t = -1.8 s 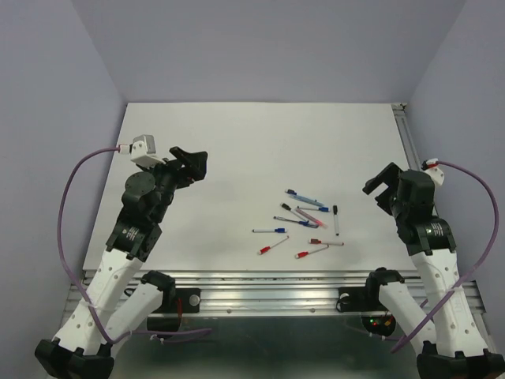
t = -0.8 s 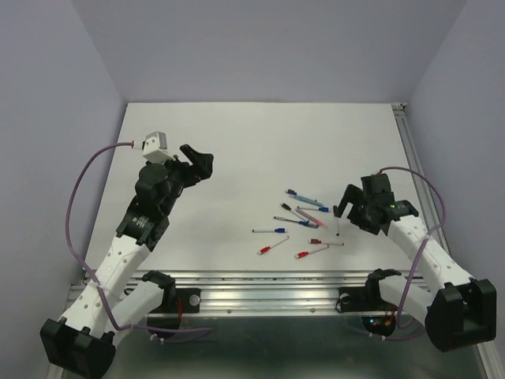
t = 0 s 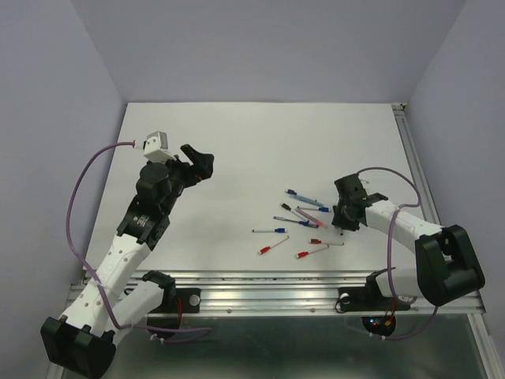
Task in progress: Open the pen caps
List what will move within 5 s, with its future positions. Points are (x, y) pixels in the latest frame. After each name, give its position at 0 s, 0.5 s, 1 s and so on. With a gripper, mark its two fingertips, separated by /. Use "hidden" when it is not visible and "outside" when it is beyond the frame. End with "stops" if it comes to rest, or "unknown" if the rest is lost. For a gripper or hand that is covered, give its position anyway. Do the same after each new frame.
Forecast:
white marker with black tip: (339, 221) (344, 214) (306, 196) (290, 207) (289, 209) (287, 208) (285, 205) (278, 253) (299, 204) (319, 175) (320, 173)
black pen cap: (335, 210) hidden (304, 186) (286, 195) (285, 196) (284, 195) (282, 192) (243, 142) hidden (220, 167) (221, 168)
robot's left gripper: (188, 162)/(211, 155) (196, 164)/(219, 158) (247, 182)/(265, 182) (270, 192)/(286, 190) (278, 192)/(289, 190) (285, 191)/(288, 191) (283, 188)/(286, 187) (241, 130)/(244, 129) (224, 155)/(227, 154) (218, 167)/(221, 166) (220, 168)/(223, 168)
robot's right gripper: (336, 224)/(342, 226) (345, 218)/(347, 219) (302, 207)/(304, 207) (288, 213)/(289, 213) (287, 215)/(288, 215) (285, 216)/(289, 214) (277, 209)/(278, 209) (268, 267)/(268, 266) (287, 208)/(287, 208) (319, 175)/(320, 175) (319, 173)/(320, 173)

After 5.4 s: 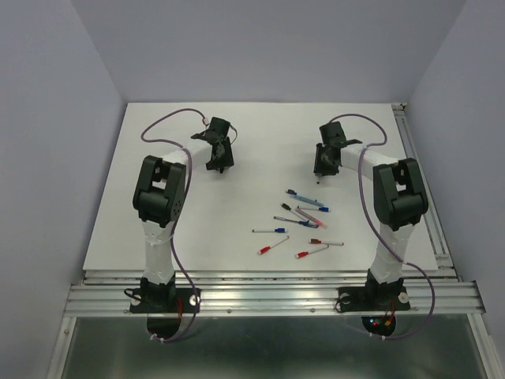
white marker with red tip: (314, 251) (314, 251) (314, 251) (314, 251) (314, 251) (314, 251) (314, 251) (313, 251) (306, 253) (300, 236) (294, 216)
red pen cap: (301, 255) (301, 255) (301, 255) (301, 255) (301, 255) (301, 255) (302, 255) (302, 257) (298, 264) (293, 249) (287, 230)
robot's left gripper: (217, 168)/(229, 166) (216, 161)/(238, 157) (197, 150)/(222, 142) (189, 153)/(212, 145) (200, 175)/(222, 166) (205, 174)/(226, 167) (205, 174)/(226, 167) (203, 176)/(224, 168) (203, 176)/(224, 168) (214, 175)/(234, 170) (265, 203)/(278, 213)
robot's right gripper: (317, 173)/(324, 174) (312, 163)/(336, 166) (327, 143)/(353, 151) (320, 192)/(343, 202) (298, 246)/(324, 256) (306, 244)/(322, 254) (308, 246)/(318, 253) (308, 251)/(313, 254) (302, 257)/(303, 258) (299, 244)/(300, 245) (300, 205)/(301, 206)

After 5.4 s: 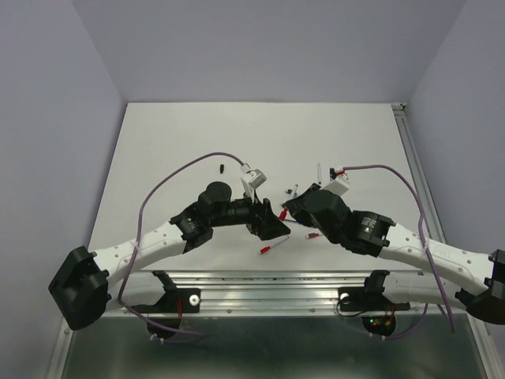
white marker with red tip: (290, 201) (285, 203) (286, 204) (288, 200) (282, 191) (284, 162) (332, 123) (322, 152) (303, 169) (292, 179) (303, 162)
red pen cap: (282, 215) (279, 217) (280, 218) (281, 213) (275, 204) (277, 177) (324, 136) (315, 166) (297, 183) (286, 192) (278, 219)
robot's left gripper: (278, 218)/(290, 229) (283, 221)/(283, 222) (286, 223)/(288, 224) (286, 222)/(288, 223) (280, 211)/(282, 212) (268, 212)/(269, 212) (266, 245)/(266, 245) (256, 201)/(264, 202) (278, 197)/(292, 203) (287, 194)/(295, 198) (287, 197)/(289, 197)
robot's right gripper: (287, 202)/(288, 202) (279, 202)/(280, 203) (277, 201)/(281, 203) (283, 195)/(284, 195) (279, 181)/(281, 182) (269, 163)/(271, 163) (330, 114)/(332, 115) (318, 152)/(320, 153) (287, 178)/(289, 178) stops

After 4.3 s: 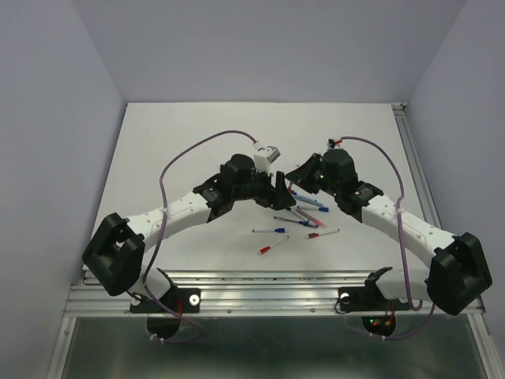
white marker with red tip: (293, 178) (290, 179) (316, 143) (327, 147) (328, 166) (329, 174) stops
red pen cap: (288, 192) (284, 192) (271, 250) (253, 220) (240, 188) (233, 175) (231, 177) stops
robot's left gripper: (282, 196)/(296, 202) (289, 195)/(290, 195) (280, 244)/(282, 245) (258, 214)/(261, 214) (237, 176)/(240, 176) (232, 175)/(234, 175) (226, 177)/(232, 177) (222, 175)/(237, 173) (215, 164)/(241, 160) (227, 197)/(251, 194) (228, 197)/(252, 194)
robot's right gripper: (284, 176)/(286, 177) (283, 177)/(284, 178) (316, 139)/(317, 140) (329, 140)/(330, 141) (329, 168)/(331, 168) (329, 173)/(331, 173) (328, 174)/(332, 175) (331, 170)/(338, 172) (335, 149)/(360, 161) (339, 208)/(358, 225) (330, 226)/(343, 237)

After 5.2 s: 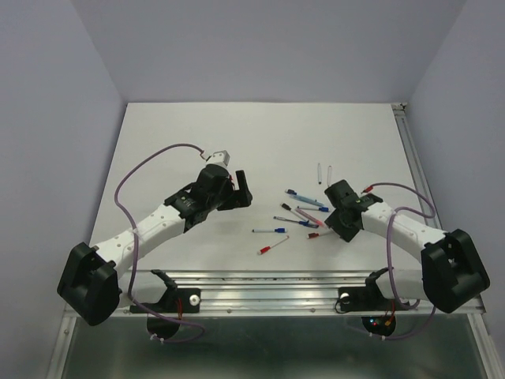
white marker with red tip: (325, 233) (331, 248) (333, 255) (331, 256) (324, 257) (320, 250) (305, 224) (300, 218) (300, 218) (307, 205) (324, 176)
red pen cap: (312, 235) (327, 261) (333, 269) (333, 269) (317, 268) (314, 262) (301, 239) hidden hidden hidden hidden
robot's left gripper: (227, 199)/(251, 196) (226, 199)/(250, 196) (236, 200)/(259, 200) (240, 201)/(262, 201) (239, 200)/(262, 201) (261, 211)/(281, 217) (286, 234)/(302, 244) (296, 236)/(303, 241) (297, 236)/(300, 237) (299, 232)/(301, 234) (288, 258)/(290, 259)
robot's right gripper: (331, 227)/(341, 236) (336, 232)/(339, 234) (338, 232)/(338, 232) (323, 246)/(332, 251) (326, 249)/(329, 250) (324, 241)/(324, 241) (308, 217)/(308, 217) (302, 215)/(302, 215) (300, 211)/(304, 214) (294, 212)/(295, 213) (338, 157)/(340, 158)

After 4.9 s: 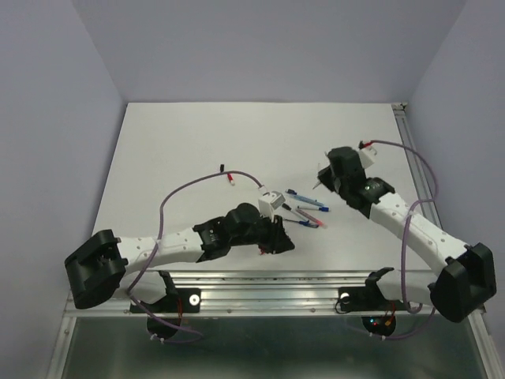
white marker with red tip: (321, 181) (335, 159) (340, 174) (340, 182) stops
red pen cap: hidden (264, 248) hidden (213, 186) (216, 184) (219, 183) (219, 183) hidden (219, 183) stops
robot's left gripper: (291, 243)/(294, 244) (273, 240)/(276, 241) (235, 186)/(238, 185) (214, 186)/(217, 185) (214, 183)/(220, 181) (211, 184)/(225, 179) (203, 173)/(226, 164) (229, 189)/(255, 186) (268, 232)/(288, 242) (277, 238)/(289, 246) (282, 247)/(283, 247)
robot's right gripper: (320, 172)/(322, 173) (339, 150)/(341, 151) (343, 169)/(344, 170) (342, 181)/(344, 182) (342, 179)/(344, 180) (338, 179)/(343, 181) (335, 163)/(355, 173) (348, 161)/(371, 177) (341, 182)/(363, 197) (338, 187)/(360, 202) (339, 186)/(362, 201)

